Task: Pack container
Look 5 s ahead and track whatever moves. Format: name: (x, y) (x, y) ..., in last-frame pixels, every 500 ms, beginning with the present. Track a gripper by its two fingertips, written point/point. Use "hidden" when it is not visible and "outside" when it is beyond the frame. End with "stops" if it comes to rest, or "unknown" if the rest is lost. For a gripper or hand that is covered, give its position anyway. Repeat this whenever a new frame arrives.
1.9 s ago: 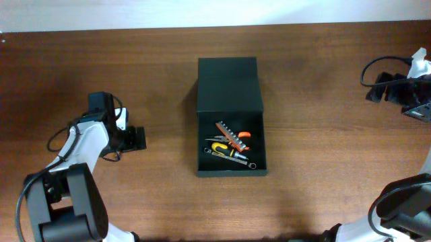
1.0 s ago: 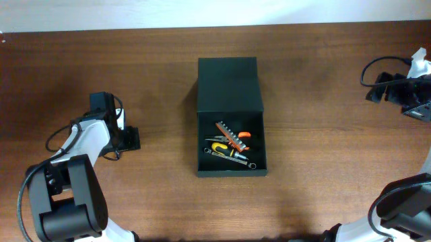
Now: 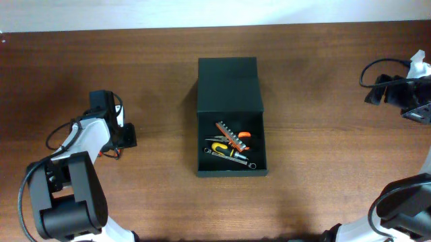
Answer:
red-handled cutting pliers: (112, 143) (112, 143) (112, 143) (114, 143) (116, 144) (118, 152) (161, 110) (194, 113) (220, 130) stops
left gripper: (129, 143)/(106, 143) (127, 142)/(107, 142) (126, 142)/(108, 142) (125, 142)/(110, 142) (125, 143)/(112, 143) (126, 146)/(112, 146) (171, 113)/(160, 106) (203, 119)/(194, 110) (229, 138)/(223, 127) (229, 130)/(220, 120) (211, 102)/(200, 102)
right gripper: (365, 101)/(377, 105) (365, 102)/(377, 105) (364, 103)/(377, 106) (364, 105)/(376, 107) (363, 106)/(376, 108) (363, 106)/(376, 108) (363, 106)/(376, 108) (363, 107)/(376, 109) (363, 107)/(376, 109) (351, 100)/(364, 103) (336, 85)/(348, 91)

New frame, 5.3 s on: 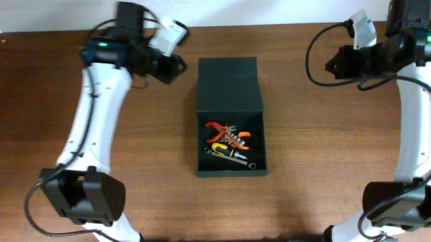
red-handled cutting pliers: (220, 131) (220, 131) (220, 131) (220, 131) (220, 131) (220, 131) (220, 131) (219, 131) (219, 130) (221, 134) (225, 140)
dark green box with hinged lid: (230, 118) (230, 118) (230, 118) (230, 118) (230, 118) (230, 118) (230, 118) (230, 112) (230, 102) (231, 100) (235, 109)
left gripper: (185, 67)/(172, 81) (187, 80)/(180, 88) (189, 92)/(187, 96) (192, 96)/(191, 99) (195, 98)/(194, 101) (198, 99)/(197, 103) (198, 99)/(197, 102) (198, 92)/(197, 96) (198, 81)/(197, 87) stops
right gripper: (326, 67)/(336, 77) (306, 81)/(314, 87) (287, 94)/(292, 97) (277, 100)/(281, 103) (270, 104)/(273, 107) (263, 108)/(265, 111) (263, 106)/(265, 110) (262, 99)/(264, 103) (261, 87)/(263, 93) (267, 80)/(270, 85) (281, 73)/(284, 77)

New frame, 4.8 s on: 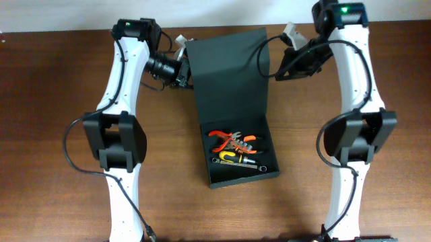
red-handled cutting pliers: (224, 140) (226, 140) (239, 128) hidden hidden hidden hidden hidden hidden hidden hidden
dark green box with hinged lid: (233, 107) (237, 112) (253, 126) (246, 145) stops
left gripper: (195, 83)/(194, 88) (198, 79)/(196, 85) (222, 92)/(218, 96) (226, 91)/(223, 95) (198, 104)/(187, 106) (170, 116)/(152, 117) (148, 128)/(124, 127) (153, 137)/(131, 134) (156, 142)/(135, 139) stops
right gripper: (275, 76)/(277, 80) (290, 69)/(294, 73) (325, 58)/(335, 65) (326, 58)/(335, 66) (303, 84)/(313, 93) (280, 111)/(291, 120) (262, 134)/(274, 144) (264, 146)/(282, 158) (269, 147)/(288, 159) (287, 121)/(291, 127) (291, 121)/(294, 126)

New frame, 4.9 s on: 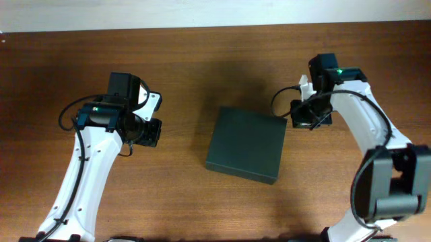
left gripper: (156, 143)/(135, 140) (156, 143)/(135, 140) (156, 139)/(134, 137) (156, 132)/(134, 129) (156, 124)/(133, 122) (143, 120)/(101, 117) (152, 153)/(108, 148) stops
right gripper: (292, 122)/(296, 126) (285, 120)/(288, 125) (286, 113)/(289, 118) (298, 97)/(303, 103) (310, 81)/(317, 87) (356, 81)/(364, 96) (329, 148)/(342, 172) (319, 156)/(353, 159) (318, 159)/(358, 156) (320, 159)/(367, 154) (313, 140)/(356, 137)

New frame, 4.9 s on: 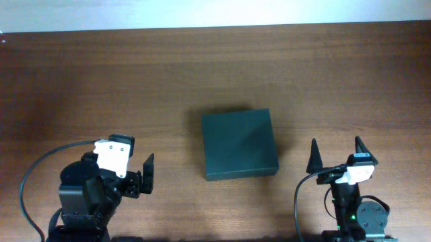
left gripper: (153, 154)/(106, 150) (153, 154)/(106, 150) (153, 154)/(106, 150) (152, 156)/(106, 152) (150, 150)/(106, 147) (152, 149)/(110, 146) (155, 150)/(115, 147) stops
right gripper: (314, 138)/(357, 136) (310, 144)/(352, 141) stops

